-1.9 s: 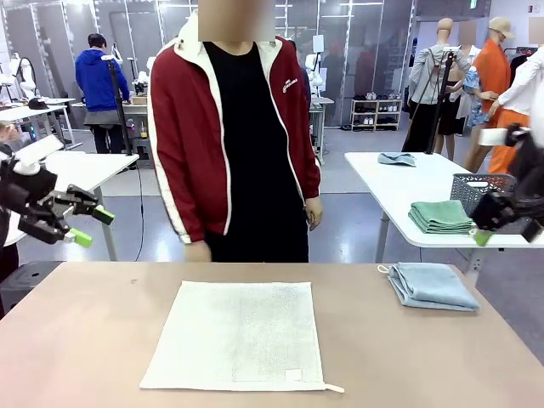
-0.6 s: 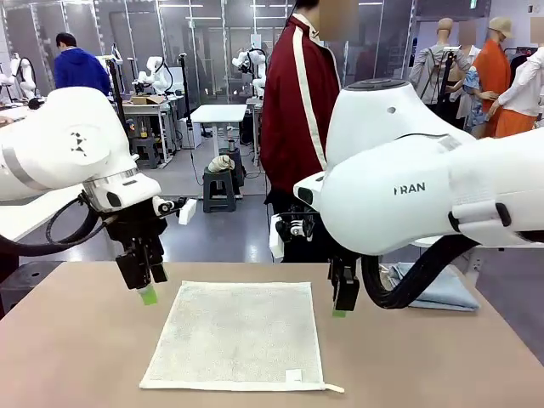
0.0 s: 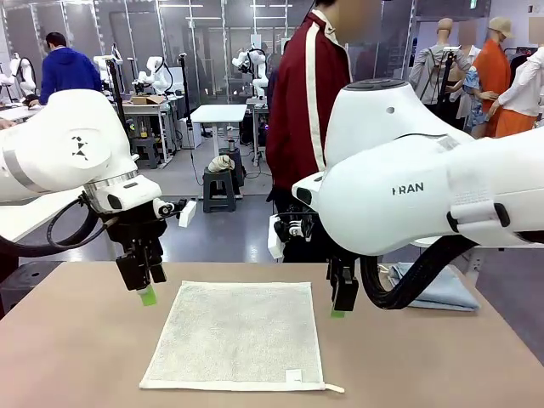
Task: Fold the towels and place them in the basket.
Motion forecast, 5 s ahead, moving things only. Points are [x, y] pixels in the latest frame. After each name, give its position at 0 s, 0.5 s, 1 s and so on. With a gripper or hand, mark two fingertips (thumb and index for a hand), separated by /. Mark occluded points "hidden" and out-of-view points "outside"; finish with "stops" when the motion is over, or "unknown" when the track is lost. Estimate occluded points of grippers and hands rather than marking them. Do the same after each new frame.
blue-gray towel: hidden hidden hidden [376, 164] [374, 163] [381, 169] [411, 158] [436, 155] [414, 184] [408, 183] [405, 181]
hand on the left: outside outside outside [391, 142]/[394, 150] [389, 153]/[391, 163] [404, 160]/[401, 170] [430, 142]/[429, 151] [436, 139]/[437, 147] [405, 183]/[401, 193] [395, 183]/[390, 194] [402, 178]/[399, 188]
hand on the right: outside outside outside [384, 122]/[390, 125] [383, 129]/[389, 133] outside outside [419, 97]/[424, 101] outside outside outside
robot's left gripper: [152, 302]/[163, 281] [159, 327]/[167, 302] [153, 360]/[161, 328] [148, 384]/[162, 346] [149, 384]/[164, 345] [148, 384]/[164, 345] [147, 387]/[163, 348] [151, 397]/[165, 358] [152, 400]/[167, 361] [152, 401]/[166, 363] [154, 396]/[165, 367]
robot's right gripper: [332, 281]/[335, 316] [329, 292]/[333, 332] [325, 325]/[326, 367] [316, 341]/[315, 385] [316, 345]/[315, 389] [317, 348]/[317, 391] [316, 360]/[317, 403] [314, 362]/[315, 405] [316, 367]/outside [316, 369]/outside [316, 376]/[318, 404]

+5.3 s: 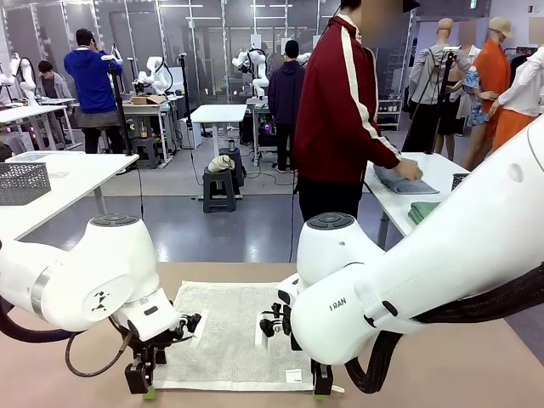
white towel: [238, 337] [238, 337] [238, 339] [238, 337] [237, 334] [237, 329] [236, 323] [235, 317] [235, 317] [233, 313] [231, 313]
hand on the left: [419, 171]/[418, 179] [435, 175]/[431, 186] [440, 183]/[435, 193] [425, 187]/[420, 196] [398, 188]/[393, 198] outside outside outside outside [388, 172]/[391, 179] outside
hand on the right: outside outside [389, 161]/[395, 166] [390, 156]/[397, 160] [391, 148]/[400, 151] [397, 153]/[407, 156] [407, 167]/[416, 168] [417, 181]/[426, 181] [409, 189]/[422, 184] [382, 166]/[388, 167] outside
robot's left gripper: [152, 398]/[164, 365] [153, 395]/[163, 369] [155, 389]/[162, 371] [158, 378]/[159, 376] [156, 370]/[157, 369] [152, 361]/[153, 360] [149, 341]/[150, 340] [148, 338]/[148, 336] [148, 337]/[148, 336] [146, 318]/[147, 317] [154, 302]/[154, 301]
robot's right gripper: [316, 374]/[317, 402] [316, 380]/[317, 399] [316, 384]/[316, 393] [315, 384]/[315, 388] [312, 379]/[313, 383] [313, 364]/[314, 368] [309, 340]/[309, 344] [307, 337]/[307, 341] [307, 337]/[307, 340] [304, 317]/[304, 320] [302, 304]/[302, 306]

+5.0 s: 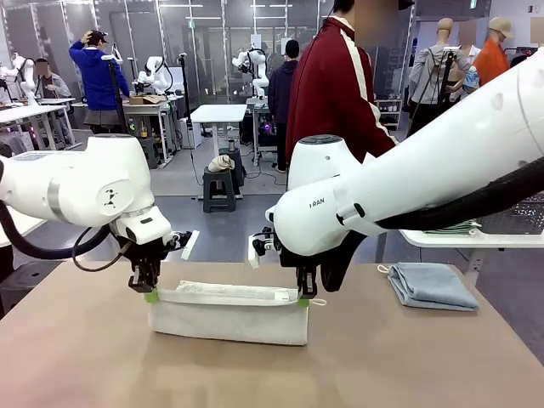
hand on the left: outside outside outside outside outside [464, 212]/[455, 223] [458, 215]/[451, 226] [449, 219]/[446, 231] outside outside outside
robot's left gripper: [154, 302]/[154, 301] [167, 287]/[168, 287] [175, 290]/[175, 289] [181, 289]/[181, 289] [182, 292]/[183, 289] [177, 291]/[181, 281] [165, 277]/[169, 267] [124, 270]/[132, 257] [101, 271]/[113, 256] [85, 266]/[97, 252] [88, 265]/[100, 251]
robot's right gripper: [302, 304]/[302, 306] [305, 296]/[305, 298] [305, 297]/[305, 300] [308, 293]/[308, 295] [308, 288]/[308, 294] [308, 281]/[309, 296] [310, 264]/[309, 284] [307, 268]/[290, 288] [311, 291]/[275, 300] [313, 284]/[279, 293] [314, 284]/[276, 287]

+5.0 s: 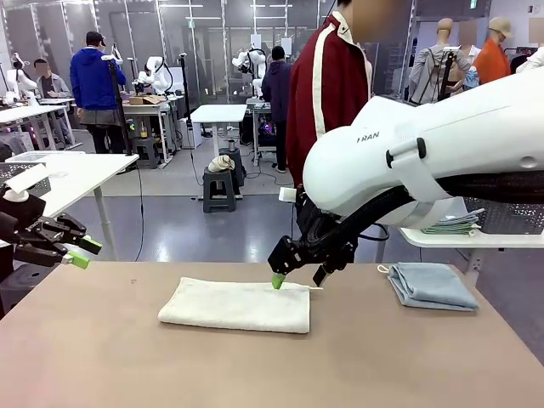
stack of green towels: [441, 217] [441, 217] [441, 217] [441, 217] [441, 217] [441, 217] [435, 213] hidden hidden hidden [428, 139]
dark gray perforated basket: [498, 203] [496, 201] hidden [422, 171] stops
hand on the left: outside outside outside [416, 236]/[414, 246] [450, 222]/[444, 232] [447, 224]/[443, 234] outside outside outside [450, 120]/[450, 132] [445, 118]/[445, 129]
robot's left gripper: [88, 265]/[100, 251] [88, 265]/[100, 251] [88, 265]/[100, 251] [87, 265]/[100, 251] [76, 270]/[99, 244] stops
robot's right gripper: [314, 284]/[276, 287] [317, 298]/[277, 288] [321, 301]/[285, 288] [319, 300]/[285, 288] [319, 300]/[285, 289] [321, 304]/[287, 293] [322, 308]/[289, 297] [312, 310]/[285, 301] [309, 311]/[288, 304] [301, 310]/[295, 308] [298, 309]/[297, 309]

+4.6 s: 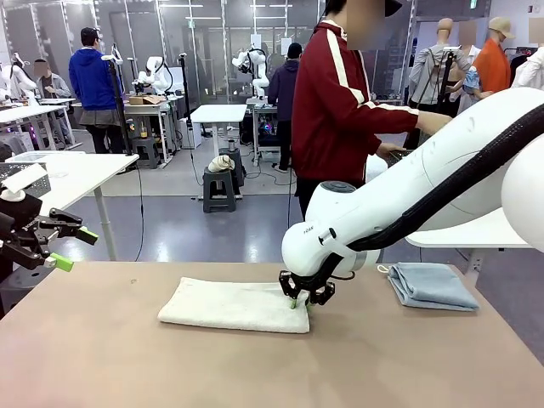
white towel: [237, 305] [238, 305] [241, 305] [245, 302] [250, 299] [244, 299] [233, 299] [227, 299] [225, 300] stops
hand on the left: [450, 120]/[450, 132] [445, 118]/[445, 129] outside outside outside outside outside outside outside [360, 241]/[344, 250] [355, 232]/[344, 238]
hand on the right: [392, 156]/[405, 150] [391, 156]/[403, 152] [384, 156]/[394, 155] outside outside outside outside outside outside outside outside
robot's right gripper: [299, 309]/[297, 309] [299, 309]/[297, 309] [302, 307]/[300, 306] [316, 297]/[315, 297] [309, 278]/[308, 278] [281, 268]/[279, 268] [236, 271]/[235, 271] [220, 269]/[219, 269] [216, 281]/[215, 281] [211, 284]/[203, 282] [216, 280]/[189, 273]

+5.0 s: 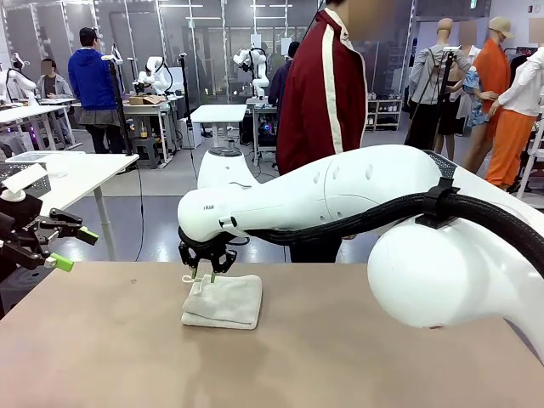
hand on the left: [355, 232]/[344, 238] outside outside outside outside [223, 220]/[219, 229] [230, 221]/[226, 230] [237, 222]/[233, 232] [251, 220]/[246, 231] outside outside
robot's right gripper: [216, 280]/[189, 273] [219, 273]/[191, 266] [252, 279]/[228, 274] [257, 282]/[236, 277] [257, 281]/[235, 277] [257, 281]/[235, 277] [256, 286]/[241, 283] [263, 295]/[254, 293] [261, 296]/[259, 295] [262, 297]/[252, 295] [263, 297]/[251, 294]

